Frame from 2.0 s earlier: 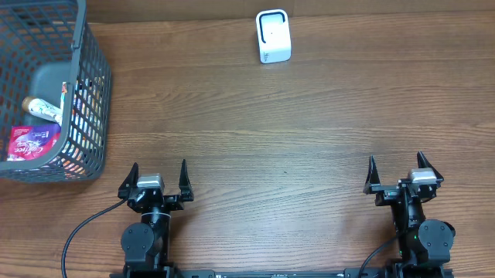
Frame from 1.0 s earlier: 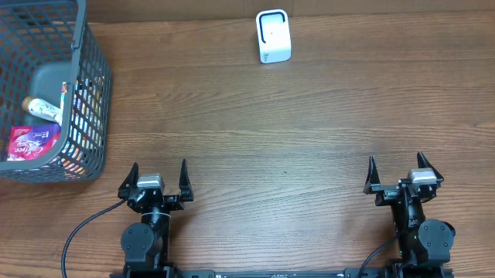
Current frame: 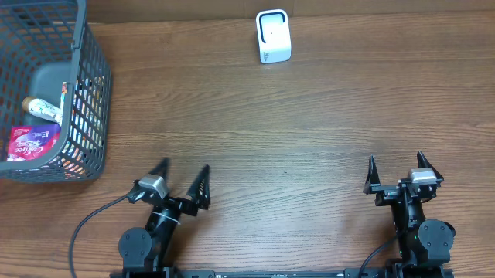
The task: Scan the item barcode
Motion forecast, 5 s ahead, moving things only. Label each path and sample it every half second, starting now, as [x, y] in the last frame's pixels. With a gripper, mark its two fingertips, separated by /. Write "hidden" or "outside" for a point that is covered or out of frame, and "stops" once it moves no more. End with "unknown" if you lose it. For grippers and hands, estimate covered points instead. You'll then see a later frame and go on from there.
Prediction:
robot's left gripper: [166, 159]/[203, 165] [202, 165]/[224, 195] [133, 136]/[183, 147] [87, 93]/[146, 83] outside/[0, 34] outside outside/[6, 64] [26, 115]/[42, 89] [58, 121]/[75, 98] [61, 133]/[82, 112] [72, 126]/[72, 126]

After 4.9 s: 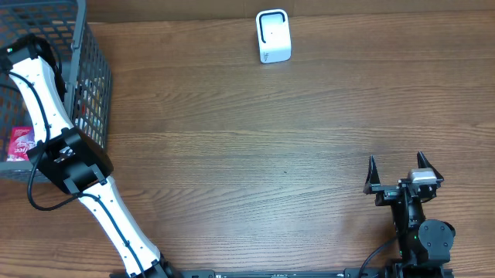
white tube with gold cap: hidden hidden [63, 126] [63, 126] [63, 126] hidden hidden hidden [53, 110] [46, 88] [209, 83]
robot's left gripper: [71, 125]/[72, 124] [61, 113]/[61, 113] outside [1, 110]/[29, 70] [19, 133]/[47, 101] [56, 147]/[87, 124] [70, 135]/[82, 127] [72, 131]/[73, 131] [38, 96]/[38, 95] [23, 66]/[23, 66] [207, 77]/[207, 77]

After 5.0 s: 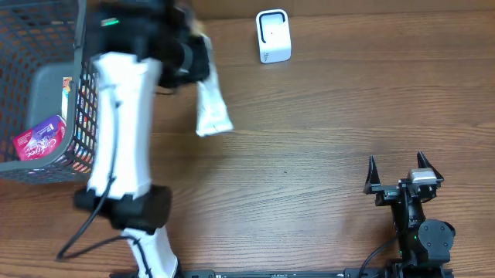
white tube with gold cap: [209, 83] [260, 139] stops
pink and purple Carefree pack: [40, 140] [40, 140] [40, 140] [40, 140] [40, 140] [40, 140] [40, 140] [40, 140] [36, 140] [33, 95] [146, 83]
robot's left gripper: [207, 77]/[207, 77] [260, 132]/[261, 132] [215, 96]/[253, 89] [86, 76]/[131, 53] outside [8, 132]/[29, 97] [23, 140]/[53, 117] [44, 151]/[71, 133] [57, 148]/[57, 148] outside [174, 70]/[174, 70]

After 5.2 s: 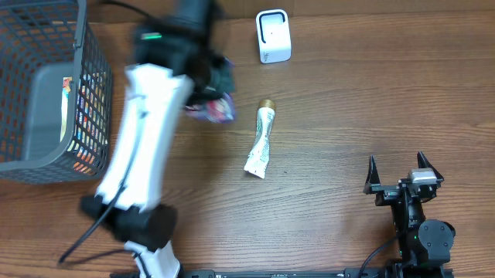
pink and purple Carefree pack: [207, 93] [227, 132] [229, 137] stops
pale yellow printed bag: [80, 114] [80, 114] [80, 114] [80, 114] [80, 114] [80, 114] [79, 112] [72, 105] [58, 95] [71, 108] [71, 108]
robot's left gripper: [217, 94]/[218, 94] [235, 132]/[239, 132] [203, 87]/[243, 79] outside/[37, 57] [11, 105]/[41, 76] [58, 110]/[87, 92] [73, 124]/[98, 111] [85, 125]/[86, 125] [42, 84]/[42, 84] outside/[17, 39] [4, 92]/[38, 62]

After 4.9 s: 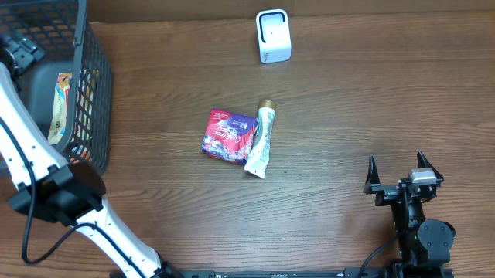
pale yellow printed bag: [71, 108] [71, 108] [71, 108] [71, 107] [36, 91] [76, 48] [286, 88] [321, 133] [305, 126] [299, 123] [299, 123]
robot's left gripper: outside/[32, 58] [44, 103]/[75, 81] [66, 112]/[98, 96] [81, 113]/[81, 113] [24, 93]/[24, 93] [82, 39]/[82, 38] [286, 89]/[286, 89] [321, 131]/[321, 131] [285, 120]/[319, 122] [159, 35]/[210, 21] outside

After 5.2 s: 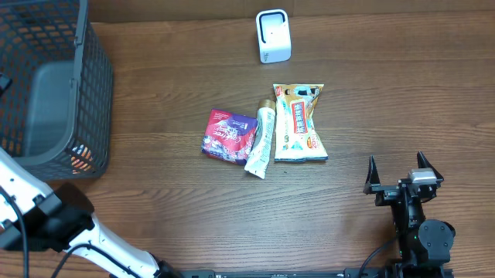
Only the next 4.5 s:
small orange packet: [81, 158] [81, 158] [81, 158] [81, 158] [61, 131] [35, 97] [129, 64] [267, 101] [285, 129] [283, 131]
robot's left gripper: outside/[2, 89] [15, 142]/[45, 110] [37, 157]/[68, 129] [61, 166]/[90, 144] [85, 165]/[86, 164] [38, 103]/[39, 102] [142, 40]/[143, 39] [296, 112]/[296, 112] [258, 111]/[294, 109] [213, 67]/[260, 63]

